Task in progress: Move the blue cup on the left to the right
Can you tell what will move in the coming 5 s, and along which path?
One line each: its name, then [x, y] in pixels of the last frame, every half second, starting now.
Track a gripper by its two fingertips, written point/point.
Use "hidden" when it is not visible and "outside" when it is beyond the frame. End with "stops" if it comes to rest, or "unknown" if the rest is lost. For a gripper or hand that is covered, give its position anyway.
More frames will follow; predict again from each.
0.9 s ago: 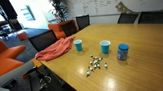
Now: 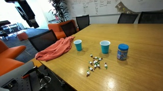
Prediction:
blue plastic cup: [78, 45] [78, 45] [78, 45] [78, 45] [78, 45] [78, 45] [78, 45] [78, 45] [78, 44] [83, 39] [98, 42]
gripper: [38, 28]/[33, 27] [59, 30]/[55, 28] [63, 30]/[59, 28] [69, 34]/[66, 31] [74, 38]/[72, 36] [77, 42]/[75, 39] [79, 45]/[77, 41] [79, 45]/[78, 43] [79, 44]/[79, 43] [81, 37]/[81, 36] [96, 41]/[96, 41]

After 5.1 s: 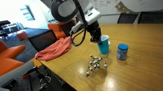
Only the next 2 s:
blue plastic cup: [103, 45] [114, 55] [119, 63] [122, 68] [121, 70]
gripper: [101, 45]/[101, 44] [110, 56]/[111, 55] [114, 65]/[114, 64] [117, 69]/[118, 69] [116, 67]/[122, 60]

